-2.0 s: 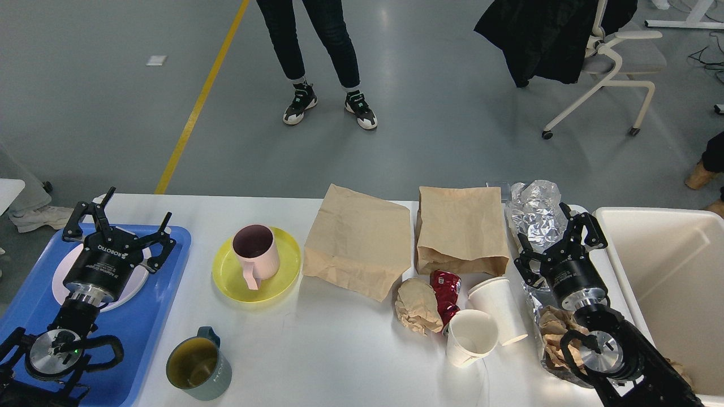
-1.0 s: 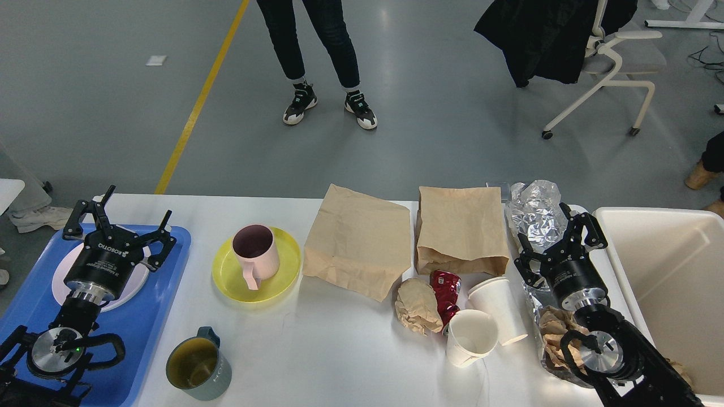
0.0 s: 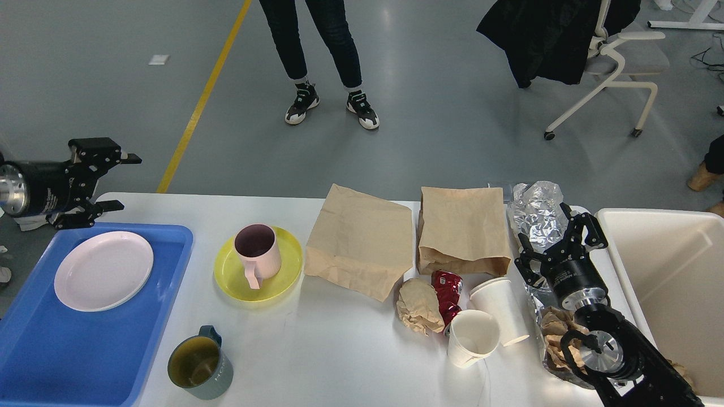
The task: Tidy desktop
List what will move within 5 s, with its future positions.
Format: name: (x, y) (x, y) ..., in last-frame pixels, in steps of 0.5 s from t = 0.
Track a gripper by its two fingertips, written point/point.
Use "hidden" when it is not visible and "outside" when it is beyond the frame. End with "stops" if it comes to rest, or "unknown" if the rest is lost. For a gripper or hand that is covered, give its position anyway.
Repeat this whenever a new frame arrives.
dark teal mug: (199, 365) (199, 365) (199, 365) (199, 365) (199, 365) (199, 365) (199, 365) (201, 365) (194, 370) (185, 362) (167, 280)
robot's left gripper: (143, 159)/(122, 200) (195, 179)/(135, 181) (178, 192)/(93, 193) (177, 217)/(93, 221) (186, 313)/(126, 324) (181, 369)/(127, 379) (197, 366)/(154, 373) (187, 377)/(187, 377) (170, 382)/(170, 382) (169, 380)/(169, 380) (139, 291)/(139, 291)

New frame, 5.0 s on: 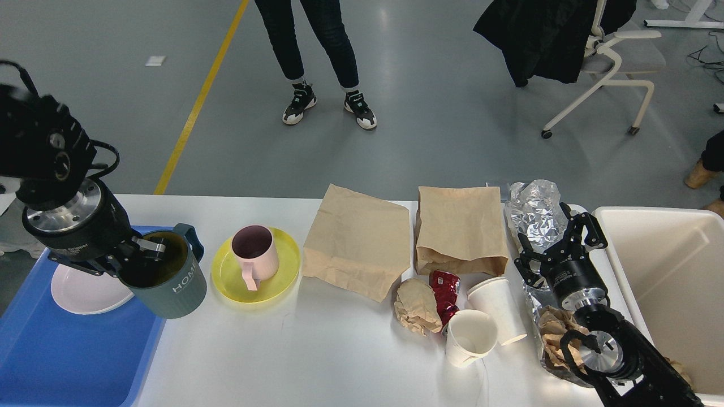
dark teal mug: (165, 272) (101, 251) (25, 295) (16, 337) (32, 338) stops
robot's left gripper: (140, 284)/(140, 284) (56, 261)/(56, 261) outside outside (19, 336)/outside (8, 345)/outside (55, 233)/outside (220, 199)/(156, 208) (220, 205)/(160, 217) (243, 200)/(200, 212) (252, 227)/(213, 238)

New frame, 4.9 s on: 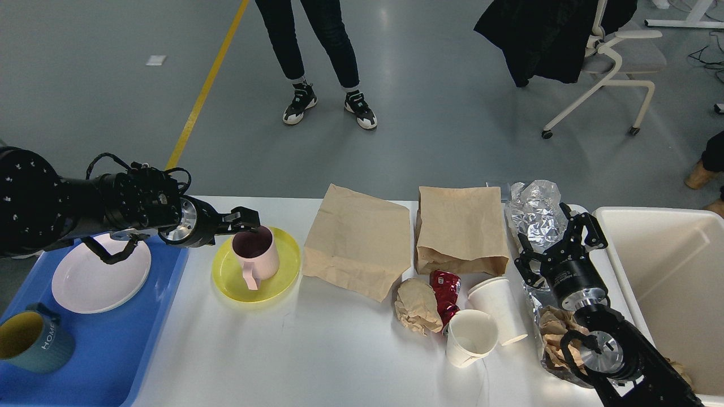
pink mug: (256, 254) (256, 254) (256, 254) (254, 255) (240, 259) (233, 253) (234, 253) (221, 245) (178, 256) (134, 266) (95, 317)
robot's left gripper: (254, 224)/(214, 235) (250, 238)/(211, 247) (252, 240)/(216, 249) (236, 248)/(219, 252) (219, 264)/(219, 264) (212, 254)/(212, 254) (214, 256)/(214, 256) (206, 249)/(206, 249) (147, 266)/(147, 266) (110, 266)/(110, 266) (59, 342)/(59, 342)

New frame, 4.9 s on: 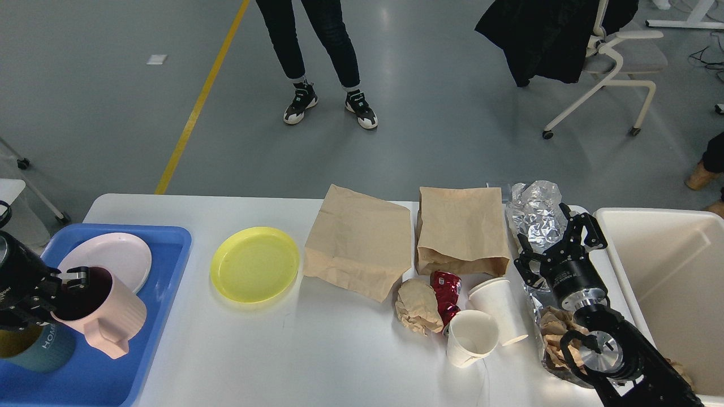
pink mug: (100, 310) (70, 356) (88, 354) stops
robot's left gripper: (65, 329)/(65, 329) (42, 371)/(42, 371) (65, 367)/(62, 368) (85, 344)/(31, 370) (73, 316)/(11, 337) (186, 215)/(118, 219) (228, 220)/(160, 226) (230, 227)/(183, 243) (211, 263)/(178, 294) (236, 262)/(208, 290) (232, 280)/(212, 302)

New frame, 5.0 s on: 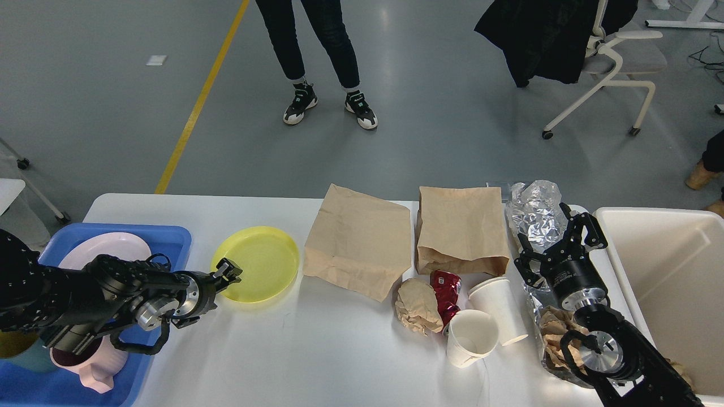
yellow plate: (255, 266) (255, 266) (260, 269) (250, 273) (221, 214) (160, 196) (78, 227) (80, 245) (92, 258) (99, 267) (102, 270)
robot's left gripper: (233, 281)/(212, 302) (232, 292)/(224, 301) (228, 300)/(228, 300) (222, 304)/(222, 304) (154, 237)/(154, 237) (70, 234)/(70, 234) (7, 267)/(7, 267) (35, 278)/(35, 278) (46, 290)/(46, 290) (58, 275)/(32, 299) (52, 206)/(29, 248)

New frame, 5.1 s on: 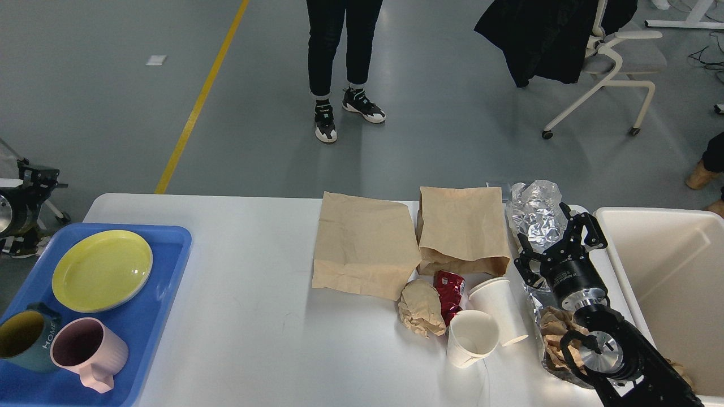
robot's left gripper: (56, 191)/(41, 235) (137, 125)/(178, 159) (105, 160)/(157, 182) (129, 188)/(177, 209) (136, 194)/(183, 214) (129, 196)/(178, 214) stops
robot's right gripper: (557, 201)/(519, 230) (557, 201)/(519, 230) (557, 201)/(519, 230) (557, 202)/(519, 230) (557, 202)/(519, 230) (557, 201)/(519, 230) (557, 202)/(519, 230) (557, 202)/(519, 230) (558, 198)/(520, 226) (574, 194)/(535, 222) (585, 188)/(546, 217)

